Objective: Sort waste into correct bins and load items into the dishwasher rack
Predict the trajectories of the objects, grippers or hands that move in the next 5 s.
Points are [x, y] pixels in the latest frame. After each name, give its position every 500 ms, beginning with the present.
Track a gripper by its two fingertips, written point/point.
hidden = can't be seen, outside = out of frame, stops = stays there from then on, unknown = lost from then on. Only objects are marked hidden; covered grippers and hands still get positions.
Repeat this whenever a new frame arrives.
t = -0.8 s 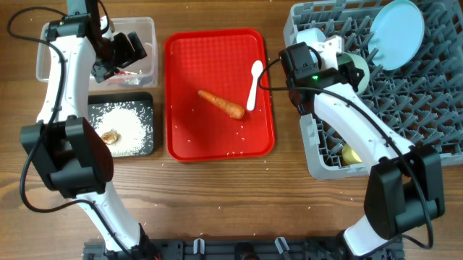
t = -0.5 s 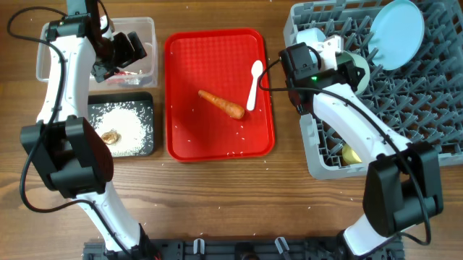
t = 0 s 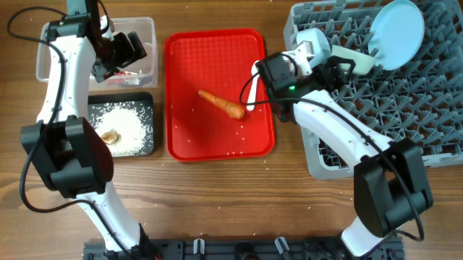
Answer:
pale green bowl: [352, 61] [349, 61] [346, 64] [359, 67] [356, 70] [345, 77] [335, 89] [326, 100] stops
orange carrot: [223, 105] [223, 105] [223, 105] [223, 105] [223, 105] [223, 105] [223, 105] [223, 105] [223, 105] [208, 104] [144, 112]
robot's left gripper: [116, 72]/[145, 55] [116, 72]/[145, 55] [116, 71]/[145, 55] [116, 71]/[145, 54] [116, 70]/[145, 53] [116, 69]/[145, 52] [116, 69]/[145, 52] [121, 70]/[151, 55] [215, 99]/[242, 87] [225, 107]/[228, 105] [109, 96]/[112, 93]
robot's right gripper: [329, 79]/[355, 63] [365, 47]/[392, 58] [357, 78]/[358, 78] [379, 64]/[379, 64] [360, 68]/[360, 68] [361, 65]/[361, 65] [328, 91]/[353, 72] [231, 65]/[263, 52] [306, 42]/[347, 41] [306, 47]/[347, 46] [306, 43]/[347, 42]

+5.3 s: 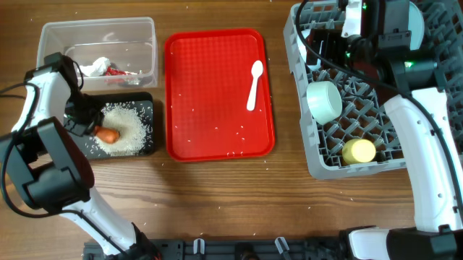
white plastic spoon: [255, 84] [255, 84] [255, 85] [257, 89] [287, 96] [325, 105] [356, 112] stops
robot's left gripper: [97, 133]/[100, 129] [67, 111]/[90, 81] [60, 105]/[85, 74] [61, 107]/[86, 76] [62, 106]/[87, 75] [61, 103]/[86, 72] [61, 103]/[86, 72] [61, 103]/[86, 72] [61, 103]/[86, 72] [62, 103]/[86, 72] [102, 138]/[130, 120]
robot's right gripper: [306, 41]/[347, 41] [218, 62]/[251, 58] [242, 81]/[262, 81] [254, 82]/[256, 82] [285, 46]/[286, 46] [381, 71]/[388, 70] [369, 49]/[416, 56] [406, 67]/[449, 91] [351, 128]/[386, 137] stops

